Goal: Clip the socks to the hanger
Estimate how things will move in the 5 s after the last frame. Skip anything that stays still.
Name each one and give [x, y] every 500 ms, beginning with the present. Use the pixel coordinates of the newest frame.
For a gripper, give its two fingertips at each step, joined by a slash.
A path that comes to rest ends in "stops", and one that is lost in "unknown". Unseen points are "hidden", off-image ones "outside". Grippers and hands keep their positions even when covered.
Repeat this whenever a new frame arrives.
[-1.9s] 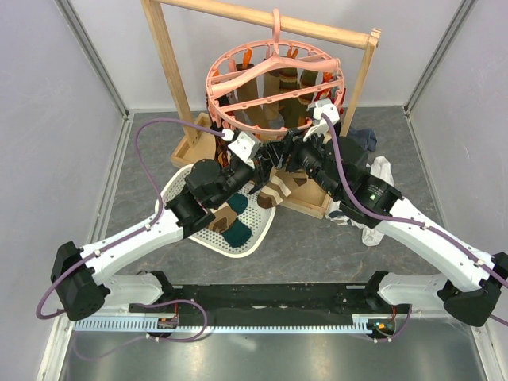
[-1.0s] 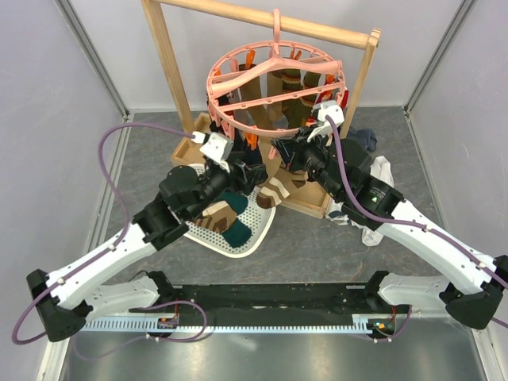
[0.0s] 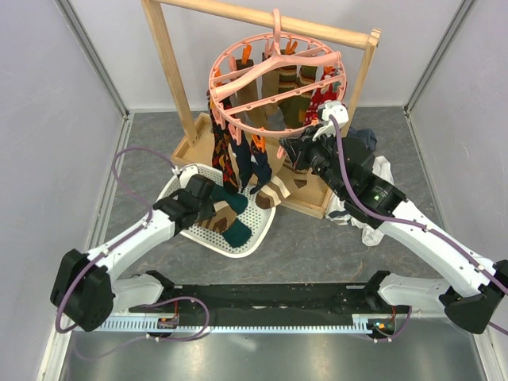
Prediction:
brown striped sock: [213, 216] [209, 213] [202, 206] [201, 187] [200, 168] [218, 184] [236, 221] [237, 225] stops
robot's left gripper: [201, 212]/[211, 209] [209, 212]/[212, 210] [203, 179]/[203, 179] [202, 196]/[202, 196] [189, 144]/[189, 144] [234, 195]/[234, 195] [246, 223]/[259, 230] [217, 206]/[226, 204] [216, 208]/[222, 206] [223, 207]/[227, 206] [223, 198]/[223, 198]

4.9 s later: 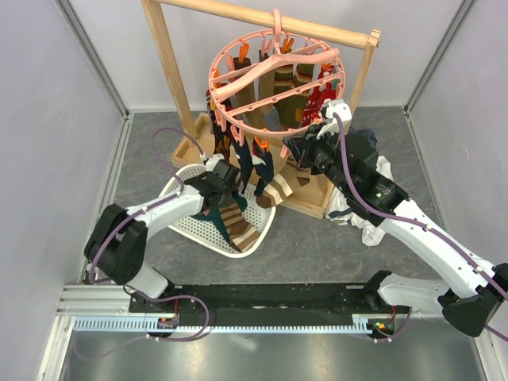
brown striped sock: [237, 225] [237, 225] [237, 225] [237, 224] [232, 217] [227, 208] [228, 199] [244, 187] [251, 191] [259, 193] [264, 193]
robot's left gripper: [224, 201]/[224, 201] [223, 202]/[224, 202] [228, 209]/[232, 209] [230, 209]/[230, 209] [225, 190]/[225, 190] [222, 181]/[222, 181] [227, 166]/[227, 166] [247, 162]/[247, 162] [256, 167]/[256, 167] [269, 170]/[269, 170] [269, 176]/[269, 176]
robot's right gripper: [289, 138]/[289, 138] [289, 138]/[289, 138] [288, 139]/[288, 139] [288, 139]/[288, 139] [288, 139]/[288, 139] [286, 139]/[287, 139] [284, 139]/[284, 139] [281, 140]/[281, 140] stops

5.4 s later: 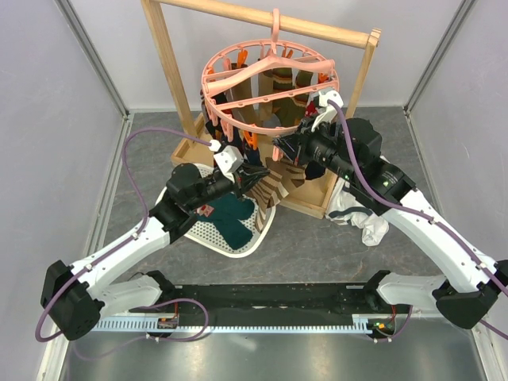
brown striped sock: [266, 191] [265, 187] [265, 184] [264, 182] [263, 180] [265, 184] [265, 187] [267, 183] stops
robot's left gripper: [269, 170]/[269, 170] [266, 165]/[266, 165] [267, 160]/[267, 160] [263, 153]/[263, 153] [267, 151]/[267, 151] [269, 163]/[269, 163] [271, 164]/[271, 164] [273, 157]/[273, 157] [271, 151]/[271, 151] [268, 153]/[268, 153] [272, 155]/[272, 155]
robot's right gripper: [277, 139]/[277, 139] [276, 136]/[276, 136] [274, 131]/[274, 131] stops

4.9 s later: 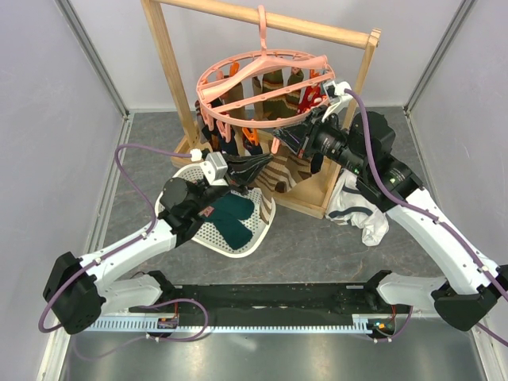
brown striped sock: [268, 182] [268, 182] [271, 182] [268, 171] [256, 173] stops
navy patterned sock: [252, 155] [252, 155] [252, 155] [243, 156] [234, 157] [229, 150] stops
robot's left gripper: [272, 155]/[272, 155] [272, 154]/[272, 154] [273, 152]/[274, 152] [248, 137]/[266, 156] [203, 155]/[228, 168] [182, 173]/[211, 180] [173, 184]/[203, 185] [170, 179]/[199, 178] [160, 174]/[190, 171] [137, 179]/[168, 174] [131, 183]/[162, 176]
robot's right gripper: [277, 130]/[277, 130] [276, 131]/[277, 130] [275, 133]/[288, 126] [308, 133]/[335, 122] [339, 153]/[370, 145] [325, 155]/[356, 150] [321, 160]/[352, 157] [321, 158]/[353, 156] [326, 150]/[359, 148] [335, 147]/[368, 146] [333, 145]/[367, 141]

